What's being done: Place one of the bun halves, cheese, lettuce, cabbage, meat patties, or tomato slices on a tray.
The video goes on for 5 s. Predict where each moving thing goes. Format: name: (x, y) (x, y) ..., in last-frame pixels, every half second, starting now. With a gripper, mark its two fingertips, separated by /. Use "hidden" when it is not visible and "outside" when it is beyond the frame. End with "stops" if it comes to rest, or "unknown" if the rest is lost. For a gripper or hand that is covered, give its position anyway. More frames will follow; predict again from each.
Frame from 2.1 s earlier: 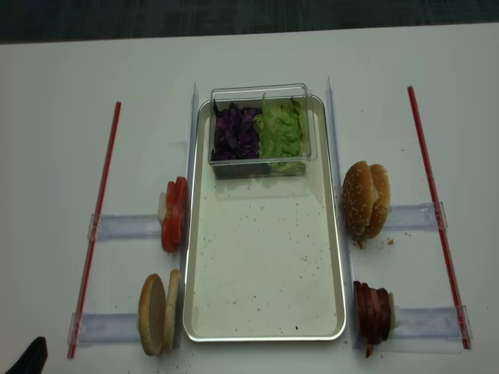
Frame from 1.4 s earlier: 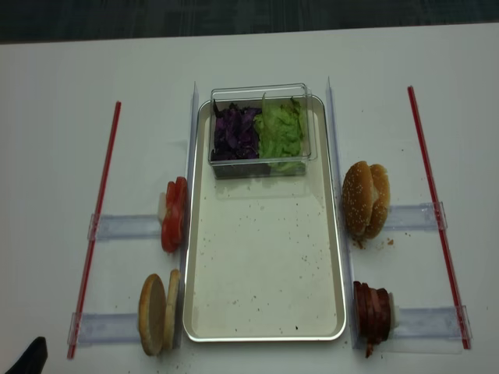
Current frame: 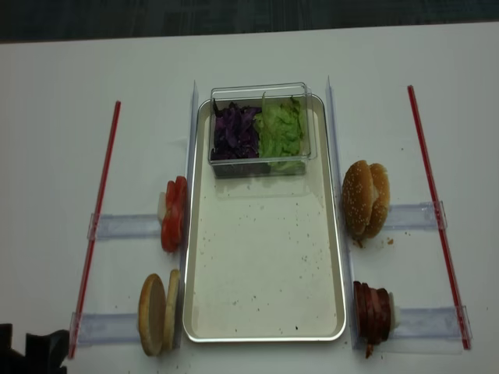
black robot gripper: (66, 332)/(9, 327) (77, 318)/(22, 315) (87, 304)/(35, 303) (102, 294)/(52, 296) (132, 304)/(83, 305) (162, 314)/(115, 315) (189, 322)/(143, 322) (197, 315)/(152, 315) (198, 310)/(159, 310) (187, 307)/(160, 307) (181, 306)/(161, 306)

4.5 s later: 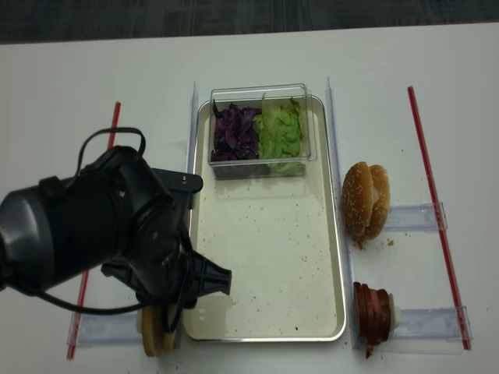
pale thin bun half: (172, 310) (170, 311) (168, 313) (170, 301) (172, 273) (183, 248) (206, 231) (229, 214) (251, 208) (267, 210) (268, 228)
golden brown bun half: (153, 316) (153, 316) (153, 317) (156, 318) (166, 319) (172, 321) stops
black robot gripper: (186, 307)/(160, 307) (180, 306)/(161, 306) (174, 306)/(162, 306) (174, 291)/(165, 291) (177, 260)/(166, 260) (189, 234)/(177, 235) (210, 217)/(200, 219) (230, 200)/(222, 204) (251, 194)/(244, 198) (267, 197)/(261, 202) (270, 213)/(264, 219)

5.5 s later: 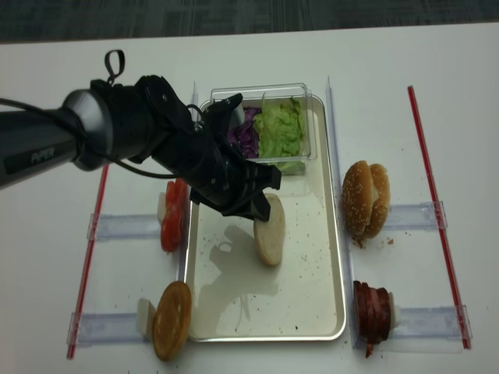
pale thin bun half: (269, 229) (268, 224) (267, 220) stops
black robot gripper: (271, 214)/(264, 221) (273, 213)/(244, 221) (274, 211)/(235, 221) (274, 211)/(235, 221) (274, 206)/(235, 216) (273, 193)/(233, 202) (268, 183)/(225, 191) (263, 173)/(217, 180) (230, 188)/(185, 190) (196, 205)/(151, 202) (163, 221)/(117, 213)

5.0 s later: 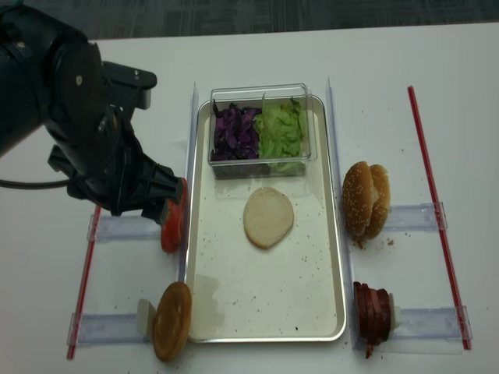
black robot gripper: (160, 223)/(115, 214) (158, 222)/(111, 213) (144, 219)/(90, 209) (107, 211)/(52, 207) (92, 206)/(36, 204) (78, 200)/(20, 201) (64, 227)/(5, 229) (54, 271)/(0, 275) (48, 309)/(4, 315) (41, 319)/(15, 322) (35, 330)/(26, 329)

